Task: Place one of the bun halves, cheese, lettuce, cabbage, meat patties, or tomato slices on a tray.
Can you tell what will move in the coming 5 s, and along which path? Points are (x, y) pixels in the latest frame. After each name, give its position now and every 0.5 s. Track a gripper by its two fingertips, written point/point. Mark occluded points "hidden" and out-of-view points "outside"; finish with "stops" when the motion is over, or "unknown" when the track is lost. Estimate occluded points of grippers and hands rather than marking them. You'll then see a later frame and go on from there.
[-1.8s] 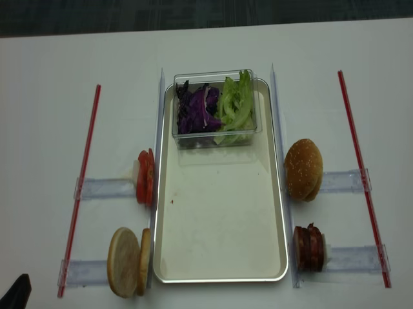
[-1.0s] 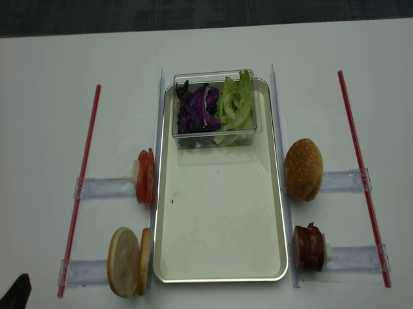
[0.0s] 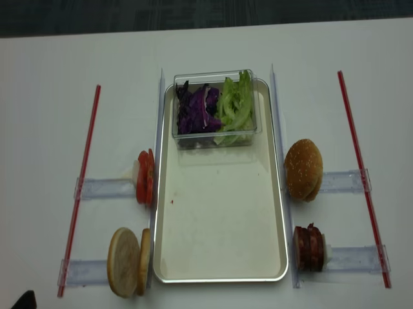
robot's left gripper: outside outside/(9, 291) outside/(14, 288) outside/(16, 272) outside/(29, 265) outside/(36, 259) (1, 261)/(41, 258) (26, 264)/(63, 262) (34, 265)/(70, 263) (40, 262)/(75, 260) (42, 260)/(77, 259)

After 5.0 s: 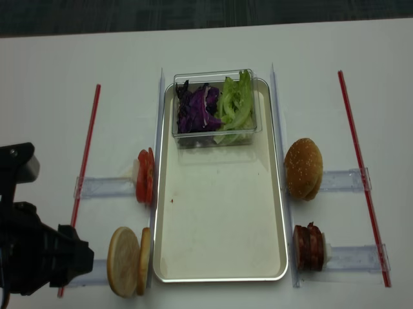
plain bun half: (144, 261) (144, 261) (144, 261) (144, 261) (144, 261) (143, 262) (142, 262) (139, 264) (138, 264) (140, 256) (145, 239)
robot's left gripper: (42, 260)/(77, 259) (47, 241)/(82, 239) (73, 238)/(108, 240) (130, 240)/(159, 242) (136, 249)/(163, 249) (132, 254)/(159, 254) (136, 254)/(155, 254) (136, 254)/(147, 254) (136, 254)/(147, 254) (134, 255)/(145, 255) (144, 225)/(156, 225)

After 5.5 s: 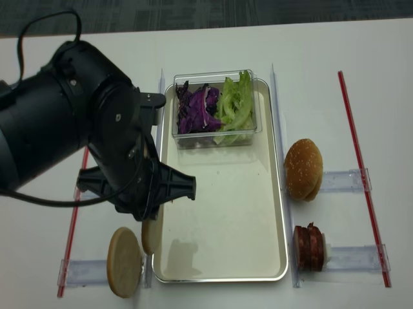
plain bun half: (152, 223) (170, 204) (193, 193) (213, 192) (218, 192) (224, 193) (228, 199) (225, 207) (224, 210) (226, 213) (231, 220)
robot's left gripper: (153, 212)/(164, 212) (178, 194)/(189, 194) (202, 185)/(212, 184) (229, 184)/(239, 183) (234, 191)/(243, 190) (245, 191)/(253, 190) (246, 194)/(255, 192) (243, 205)/(251, 203) (236, 210)/(244, 208) (239, 215)/(247, 212) (232, 221)/(253, 216)

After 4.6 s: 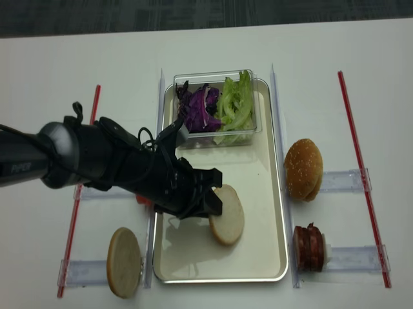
plain bun half: (226, 214) (232, 222) (236, 226) stops
robot's left gripper: (238, 215)/(247, 213) (231, 221)/(254, 216) (232, 226)/(254, 221) (225, 226)/(249, 224) (207, 219)/(233, 221) (189, 191)/(215, 195) (170, 166)/(196, 173) (137, 149)/(163, 157) (77, 133)/(104, 135) (49, 131)/(76, 130) (39, 151)/(68, 151)

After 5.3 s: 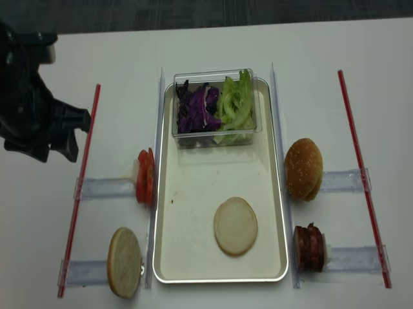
robot's left gripper: (28, 155)/(58, 155) outside/(30, 199) outside/(18, 248) outside/(7, 266) outside outside outside outside outside outside outside

